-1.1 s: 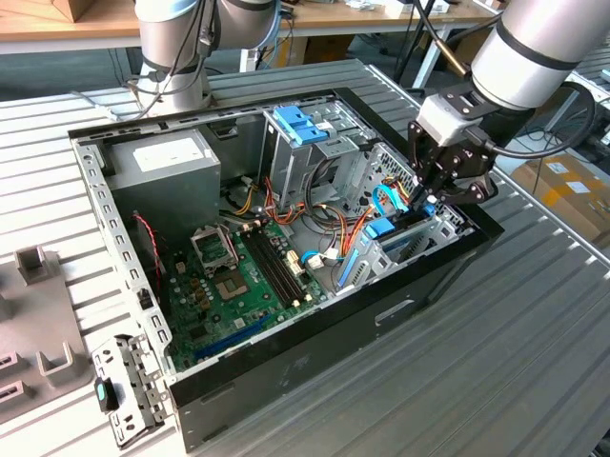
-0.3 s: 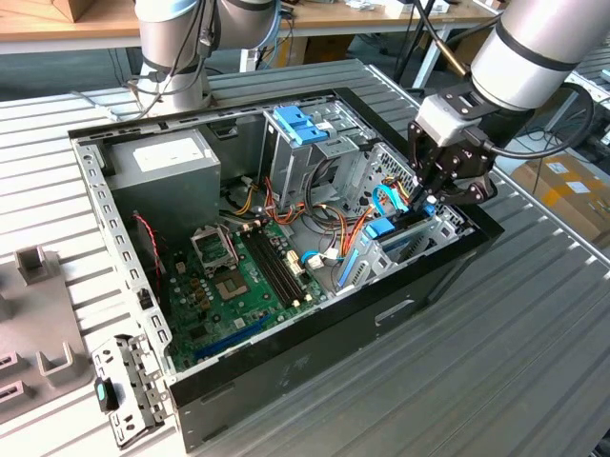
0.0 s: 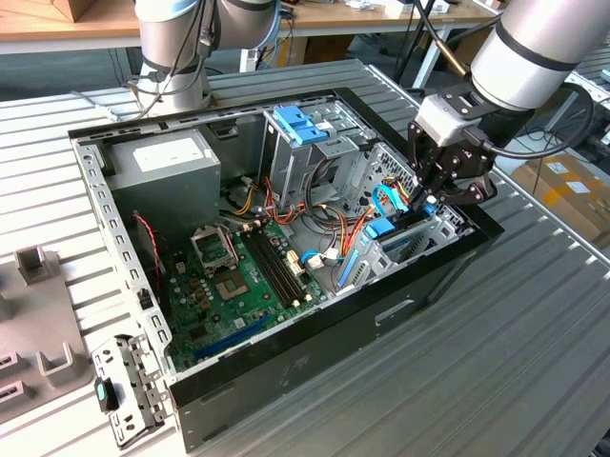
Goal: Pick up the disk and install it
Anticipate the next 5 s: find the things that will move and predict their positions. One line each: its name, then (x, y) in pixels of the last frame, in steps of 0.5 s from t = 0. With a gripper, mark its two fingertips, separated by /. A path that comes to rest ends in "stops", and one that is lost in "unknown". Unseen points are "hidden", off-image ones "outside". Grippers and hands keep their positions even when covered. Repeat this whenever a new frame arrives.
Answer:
gripper: (418, 200)/(422, 204) (418, 200)/(421, 204) (417, 200)/(421, 204) (416, 202)/(420, 205) (416, 203)/(419, 207) (415, 204)/(418, 208) (415, 205)/(418, 208) (412, 202)/(420, 211) (411, 199)/(423, 213) (418, 187)/(430, 202) (422, 180)/(435, 195)

